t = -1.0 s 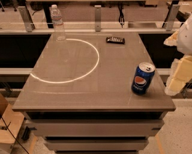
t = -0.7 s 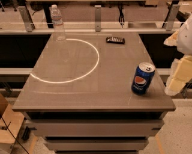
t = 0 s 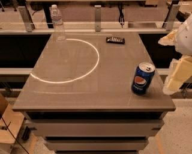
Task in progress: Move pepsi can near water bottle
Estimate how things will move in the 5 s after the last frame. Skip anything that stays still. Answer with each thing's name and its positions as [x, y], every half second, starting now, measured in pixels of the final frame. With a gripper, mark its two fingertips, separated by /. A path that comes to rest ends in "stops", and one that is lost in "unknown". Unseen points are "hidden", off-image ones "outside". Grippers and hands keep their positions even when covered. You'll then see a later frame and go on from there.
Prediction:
blue pepsi can: [143, 79] [143, 79] [143, 79] [143, 79] [142, 76] [140, 67] [139, 54] [133, 44] [120, 41] [107, 38] [97, 36]
white robot gripper with yellow fingers: [159, 42]/[166, 92] [148, 47]/[157, 93] [142, 52]/[150, 95] [138, 59]/[144, 89] [137, 62]/[140, 80] [135, 53]/[138, 70] [134, 39]/[137, 58] [130, 28]/[131, 48] [117, 25]/[117, 44] [104, 24]/[104, 41] [95, 24]/[94, 38]

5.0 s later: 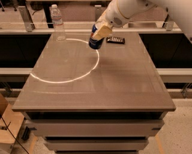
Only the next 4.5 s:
blue pepsi can: [97, 36] [95, 37] [90, 37] [85, 38] [80, 38] [75, 39] [73, 38] [73, 36] [73, 35] [72, 37]
white robot gripper with yellow fingers: [95, 24]/[94, 38] [93, 25]/[91, 38] [88, 26]/[86, 39] [83, 28]/[80, 39] [77, 28]/[75, 39] [73, 29]/[70, 40] [71, 28]/[69, 39] [71, 27]/[69, 37] [70, 26]/[68, 37] [69, 27]/[67, 38]

